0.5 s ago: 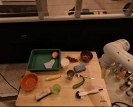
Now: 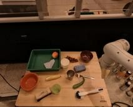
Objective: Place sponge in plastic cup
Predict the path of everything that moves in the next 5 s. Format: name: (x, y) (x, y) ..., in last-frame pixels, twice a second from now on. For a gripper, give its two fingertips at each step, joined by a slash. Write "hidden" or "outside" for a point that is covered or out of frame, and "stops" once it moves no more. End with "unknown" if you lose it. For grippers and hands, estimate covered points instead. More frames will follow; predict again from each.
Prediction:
robot's right gripper: (103, 77)/(99, 61) (103, 77)/(99, 61) (102, 77)/(98, 61) (99, 76)/(95, 62) (97, 76)/(92, 62) (94, 75)/(90, 62) (92, 74)/(88, 61) (91, 73)/(86, 60) (89, 72)/(84, 60) (88, 72)/(83, 60) (87, 71)/(82, 60)

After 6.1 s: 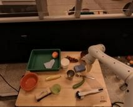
robot's right gripper: (87, 71)/(81, 60) (87, 71)/(81, 59) (84, 71)/(77, 61) (83, 72)/(77, 62) (83, 73)/(77, 62) (84, 73)/(78, 63) (83, 70)/(80, 67) (83, 68)/(83, 68) (84, 68)/(84, 68) stops

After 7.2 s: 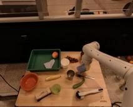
blue sponge: (82, 68) (82, 68) (81, 67) (80, 68) (79, 69) (78, 69) (77, 70) (76, 71) (75, 72) (75, 72) (73, 73)
robot's right gripper: (84, 68)/(82, 66) (84, 68)/(82, 65) (83, 66)/(82, 66) (79, 65)/(78, 65) (75, 66)/(74, 66) (73, 68)/(72, 68) (73, 70)/(72, 69) (75, 71)/(72, 70) (79, 72)/(71, 69) (80, 72)/(74, 70) (74, 71)/(73, 71)

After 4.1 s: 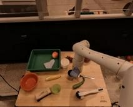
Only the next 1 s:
robot's right gripper: (79, 72)/(71, 69) (79, 72)/(75, 70) (73, 71)/(72, 71)

